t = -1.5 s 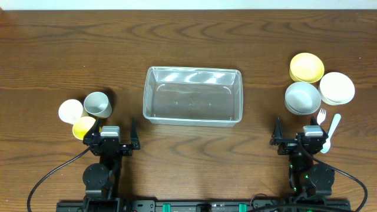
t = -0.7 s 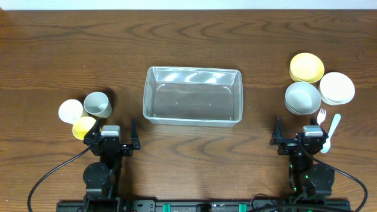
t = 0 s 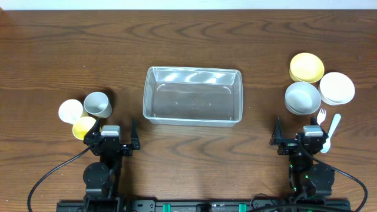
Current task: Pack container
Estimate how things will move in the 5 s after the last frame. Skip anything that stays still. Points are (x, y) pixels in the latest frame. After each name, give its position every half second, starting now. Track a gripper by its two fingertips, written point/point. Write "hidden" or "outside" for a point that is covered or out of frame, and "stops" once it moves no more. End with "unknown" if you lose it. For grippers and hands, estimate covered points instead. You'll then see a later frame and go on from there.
grey cup: (98, 105) (98, 105) (98, 105) (98, 105) (98, 105) (98, 105) (98, 105) hidden hidden hidden (165, 85)
robot's left gripper: (100, 120)/(132, 121) (100, 120)/(132, 120) (90, 112)/(124, 109) (81, 85)/(117, 80) (83, 94)/(113, 86) (97, 106)/(119, 100) (109, 104)/(110, 104) (110, 97)/(110, 97) (167, 60)/(167, 60) (177, 86)/(177, 86) (168, 85)/(175, 88)
robot's right gripper: (278, 118)/(310, 117) (277, 118)/(309, 118) (278, 113)/(311, 113) (268, 103)/(298, 102) (263, 104)/(291, 104) stops

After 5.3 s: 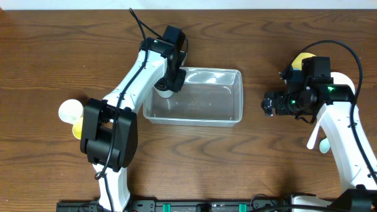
yellow cup: (87, 129) hidden (87, 129) (87, 129) (87, 130) (87, 131) (86, 132) (88, 134) hidden hidden (158, 103)
robot's left gripper: (167, 85)/(176, 88) (160, 71)/(176, 76) (78, 92)/(98, 82) (85, 125)/(101, 114) (83, 137)/(100, 124) (86, 137)/(101, 126) (90, 129)/(95, 126) (93, 128)/(94, 128) (107, 113)/(107, 112) (151, 89)/(152, 89) (168, 102)/(169, 102)

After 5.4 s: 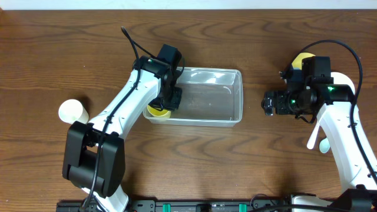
white cup: (73, 112) (73, 112) (73, 112) (73, 112) (73, 112) (73, 112) (73, 114) (73, 115) hidden hidden (172, 84)
robot's left gripper: (164, 105)/(172, 107) (160, 99)/(170, 102) (73, 75)/(95, 69) (64, 102)/(82, 93) (75, 110)/(90, 104) (76, 111)/(86, 106) (80, 109)/(81, 109) (85, 109)/(85, 109) (142, 70)/(143, 70) (179, 75)/(180, 76) (183, 83)/(184, 83)

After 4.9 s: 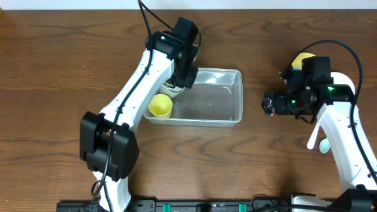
white cup: (172, 84) hidden hidden hidden (186, 86) (187, 87) (187, 88) (188, 89) stops
robot's left gripper: (183, 82)/(183, 82) (180, 83)/(180, 83) (171, 72)/(172, 73) (188, 77)/(188, 77) (194, 88)/(194, 88) (191, 87)/(197, 92) (186, 84)/(195, 89) (146, 67)/(146, 68) (140, 36)/(141, 36) (156, 56)/(156, 56) (154, 70)/(155, 70)

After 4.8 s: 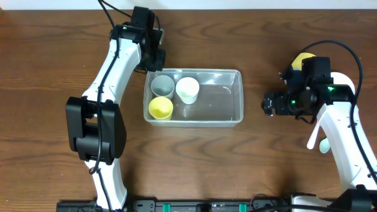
robot's left gripper: (155, 66)/(155, 66) (153, 67)/(156, 67) (134, 56)/(147, 57) (94, 79)/(108, 76) (97, 105)/(115, 101) stops
robot's right gripper: (263, 105)/(291, 105) (263, 105)/(291, 105) (263, 101)/(291, 102) (287, 72)/(321, 76) (281, 81)/(312, 84) (273, 97)/(300, 98) (281, 98)/(290, 99) (285, 99)/(286, 99) (279, 96)/(279, 96) (236, 77)/(236, 77) (213, 93)/(213, 93)

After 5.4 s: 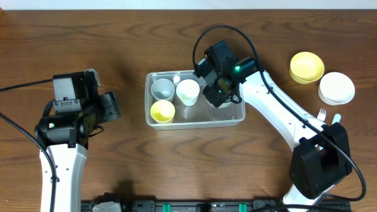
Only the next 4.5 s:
grey bowl: (221, 93) (214, 105) (214, 104) (214, 104) (217, 103) (221, 100) (220, 98) stops
robot's right gripper: (209, 97)/(215, 91) (208, 98)/(216, 91) (214, 98)/(214, 98) (215, 100)/(215, 100) (223, 92)/(223, 92) (223, 87)/(223, 87) (222, 83)/(222, 83) (222, 81)/(222, 81) (222, 84)/(225, 83) (280, 45)/(307, 46)

